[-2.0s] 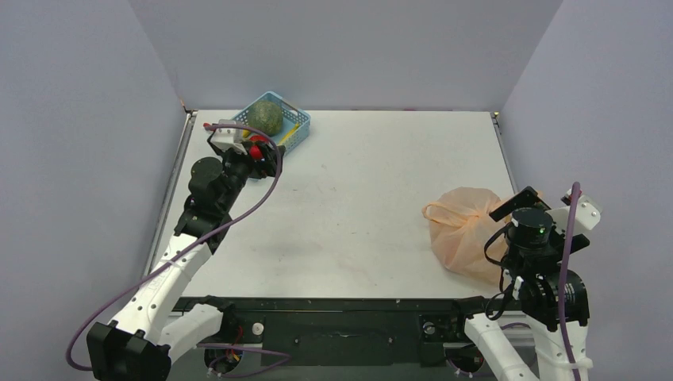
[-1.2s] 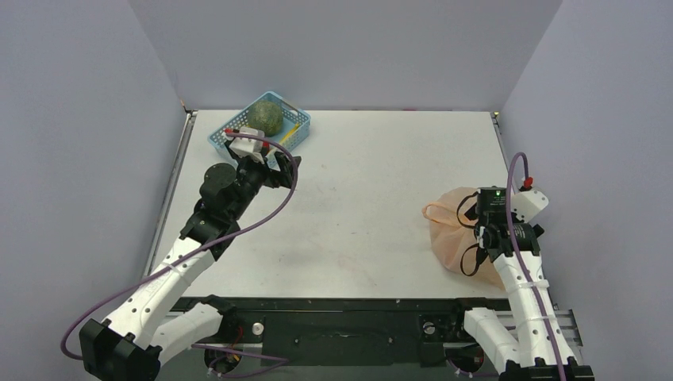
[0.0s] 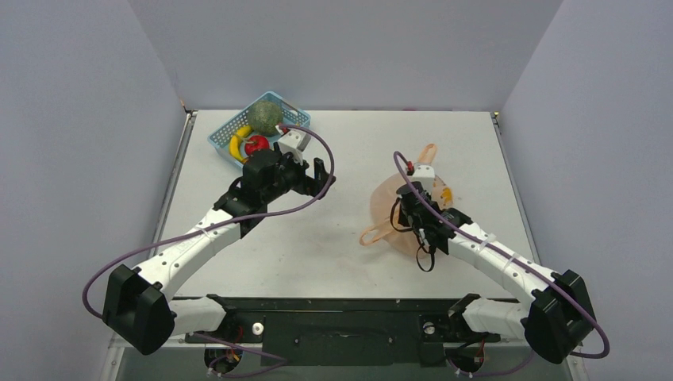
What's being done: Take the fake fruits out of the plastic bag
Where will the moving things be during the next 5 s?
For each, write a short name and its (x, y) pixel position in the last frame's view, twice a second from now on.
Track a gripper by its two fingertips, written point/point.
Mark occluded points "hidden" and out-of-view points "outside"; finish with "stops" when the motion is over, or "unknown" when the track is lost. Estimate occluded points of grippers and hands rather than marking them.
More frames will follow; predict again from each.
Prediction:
translucent orange plastic bag: (409, 211) (375, 209) (362, 210) (358, 210) (355, 208) (354, 204) (354, 204) (354, 204) (352, 202) (335, 197) (332, 196)
robot's left gripper: (309, 165)/(335, 178) (330, 178)/(353, 188) (342, 193)/(358, 198) (351, 199)/(354, 200) (335, 186)/(336, 187) (319, 176)/(320, 176) (320, 177)/(321, 177) (320, 177)/(322, 178) (316, 174)/(317, 175) (295, 166)/(296, 167) (285, 161)/(287, 161)
robot's right gripper: (404, 211)/(408, 211) (374, 204)/(377, 204) (357, 211)/(359, 211) (354, 214)/(357, 213) (371, 211)/(373, 211) (393, 212)/(395, 212) (374, 194)/(400, 189) (348, 211)/(372, 202) (367, 208)/(373, 207) (384, 206)/(386, 206) (386, 211)/(388, 212)

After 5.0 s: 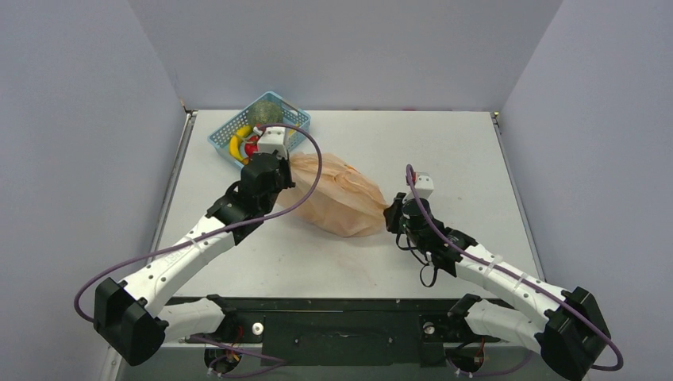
translucent orange plastic bag: (332, 196) (313, 214) (311, 232) (312, 233) (321, 226) (318, 178) (322, 186) (331, 191) (335, 191) stops
robot's left gripper: (286, 161)/(287, 161) (271, 189)/(273, 189) (246, 223)/(272, 223) (297, 198)/(318, 209) (286, 198)/(287, 199) (265, 122)/(267, 122) (293, 183)/(294, 183) (309, 209)/(310, 210) (308, 209)/(310, 212) (303, 205)/(316, 220) (300, 202)/(316, 227)
robot's right gripper: (386, 211)/(388, 212) (371, 212)/(373, 212) (367, 214)/(369, 214) (367, 214)/(369, 213) (383, 204)/(385, 204) (368, 133)/(369, 133) (373, 201)/(375, 201) (372, 200)/(396, 195) (364, 176)/(388, 170) (381, 143)/(383, 144) (384, 173)/(410, 179)

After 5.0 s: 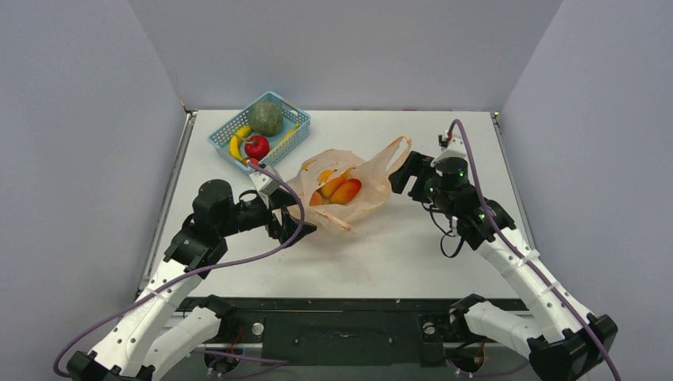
translucent orange plastic bag: (340, 190) (337, 190) (336, 192) (335, 196) (333, 199) (330, 203) (329, 204) (326, 214) stops
fake peach: (319, 201) (319, 201) (319, 201) hidden hidden (313, 209) (312, 209) stops
red-orange fake mango: (346, 192) (346, 192) (346, 192) (346, 192) (346, 196) (346, 202) (345, 203) (342, 207) (341, 211) hidden hidden
yellow-orange fake fruit: (333, 186) (333, 186) (333, 186) (333, 186) (333, 190) (333, 196) (332, 197) (331, 199) (330, 203) hidden hidden
robot's left gripper: (300, 200)/(316, 226) (305, 145)/(327, 167) (318, 172)/(341, 187) (324, 184)/(325, 185) (311, 174)/(313, 175) (311, 188)/(312, 189) (308, 189)/(309, 190) (306, 186)/(307, 187) stops
robot's right gripper: (391, 177)/(416, 183) (379, 203)/(399, 214) (347, 204)/(362, 219) (346, 222)/(347, 223) (353, 247)/(355, 247) (350, 239)/(367, 236) (339, 222)/(354, 219) (299, 261)/(308, 255) (310, 244)/(319, 239) (318, 236)/(324, 234) (317, 235)/(324, 233)

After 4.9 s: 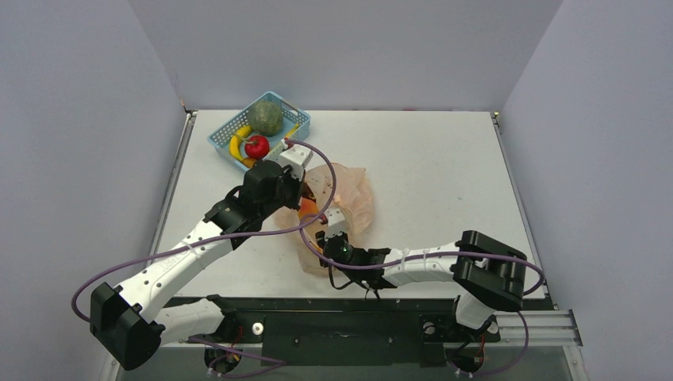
translucent orange plastic bag: (326, 216) (328, 214) (328, 210) (333, 209) (333, 209) (338, 208) (339, 209) (331, 208) (355, 191) (340, 210) (339, 214)
red-orange fake mango: hidden hidden hidden hidden (341, 204) (342, 203) (342, 203) (342, 203) (370, 200) hidden hidden
yellow-orange fake fruit: hidden hidden (329, 200) (329, 199) (328, 198) (329, 197) (329, 197) (329, 195) (361, 191) hidden hidden
dark brown fake fruit: (309, 193) (311, 194) hidden hidden hidden hidden hidden (314, 190) (344, 185) hidden hidden
robot's left gripper: (304, 184)/(305, 185) (302, 183)/(304, 184) (310, 187)/(312, 188) (315, 192)/(317, 193) (315, 194)/(318, 196) (298, 190)/(328, 201) (300, 244)/(323, 241) (322, 256)/(338, 252) (324, 185)/(325, 184) (292, 208)/(293, 208) (254, 208)/(274, 208)
robot's right gripper: (317, 246)/(323, 244) (321, 223)/(329, 221) (322, 211)/(334, 212) (328, 207)/(345, 211) (343, 227)/(361, 222) (385, 210)/(411, 204) (384, 199)/(408, 192) (376, 190)/(391, 184) (418, 169)/(420, 169) (383, 217)/(384, 216) (368, 239)/(370, 238)

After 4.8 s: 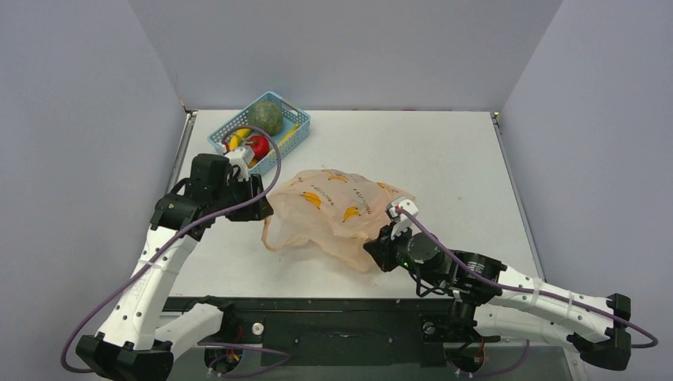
translucent orange plastic bag: (335, 215) (345, 212) (349, 208) (351, 208) stops
fake peach: hidden (335, 204) (339, 204) (341, 202) (341, 199) hidden hidden (339, 192) (341, 221) (309, 201) (266, 160)
robot's left gripper: (257, 211)/(272, 211) (299, 208)/(315, 214) (342, 225)/(357, 231) (342, 205)/(358, 209) (334, 197)/(356, 201) (326, 194)/(353, 200) (331, 199)/(351, 204) (340, 196)/(360, 200) (328, 229)/(346, 235) (316, 218)/(329, 227) (249, 160)/(269, 155)
robot's right gripper: (364, 245)/(366, 243) (379, 222)/(381, 222) (393, 217)/(395, 217) (394, 219)/(396, 218) (393, 224)/(395, 223) (392, 224)/(394, 224) (394, 225)/(396, 225) (396, 225)/(398, 225) (407, 219)/(409, 219) stops

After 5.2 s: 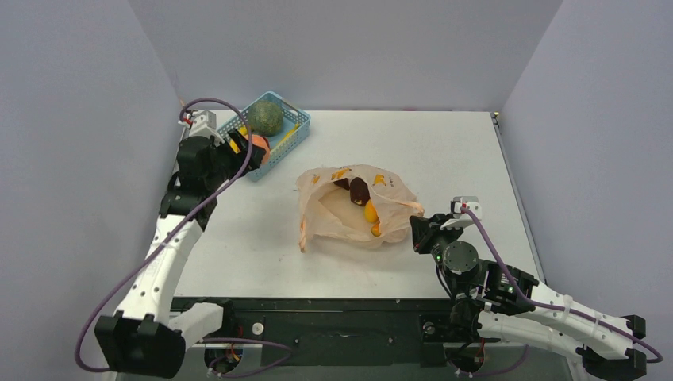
fake peach: (256, 150) (270, 134) (292, 108) (291, 113) stops
robot's left gripper: (244, 159)/(263, 150) (259, 145)/(275, 136) (287, 115)/(305, 111) (275, 125)/(300, 123) (266, 120)/(294, 116) (262, 170)/(287, 165) (302, 204)/(323, 214) (358, 225)/(385, 240) (345, 230)/(372, 239) (340, 222)/(363, 227) (350, 206)/(371, 209)
robot's right gripper: (410, 217)/(412, 217) (416, 217)/(418, 217) (419, 217)/(421, 218) (421, 217)/(423, 217) (419, 216)/(421, 216) (415, 213)/(417, 213) (406, 214)/(408, 214) (402, 220)/(404, 220) (403, 233)/(404, 233) (407, 231)/(409, 231) (409, 228)/(411, 228)

